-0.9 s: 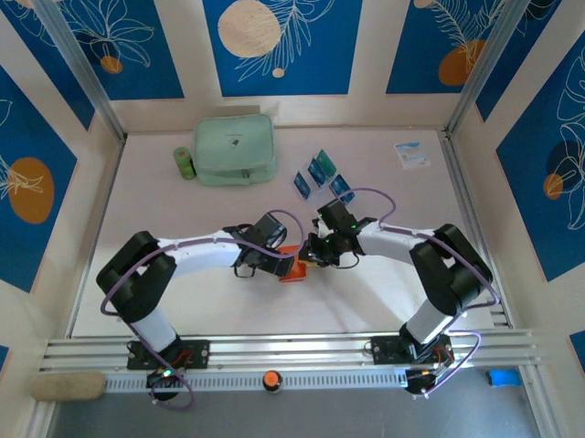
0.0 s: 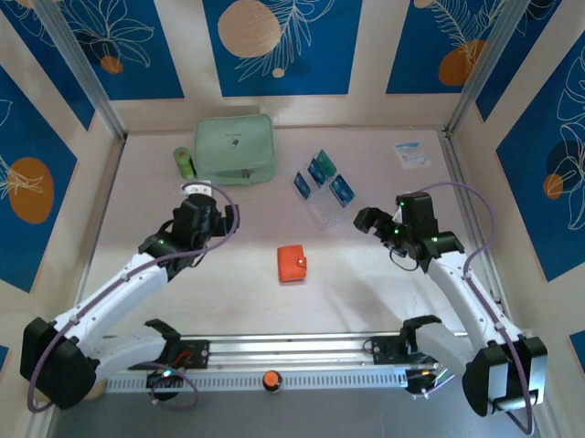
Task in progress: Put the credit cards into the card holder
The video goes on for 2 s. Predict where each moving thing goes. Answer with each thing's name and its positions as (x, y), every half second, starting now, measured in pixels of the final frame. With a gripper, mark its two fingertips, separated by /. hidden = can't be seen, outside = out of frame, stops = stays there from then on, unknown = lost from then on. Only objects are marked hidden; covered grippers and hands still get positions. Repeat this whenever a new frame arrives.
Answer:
robot's left gripper: (194, 210)/(229, 208) (150, 203)/(187, 200) (163, 216)/(197, 215) (169, 208)/(201, 209) (172, 208)/(204, 210)
robot's right gripper: (361, 221)/(387, 237) (400, 207)/(431, 221) (392, 211)/(424, 220) (379, 208)/(410, 211) (375, 198)/(405, 200)

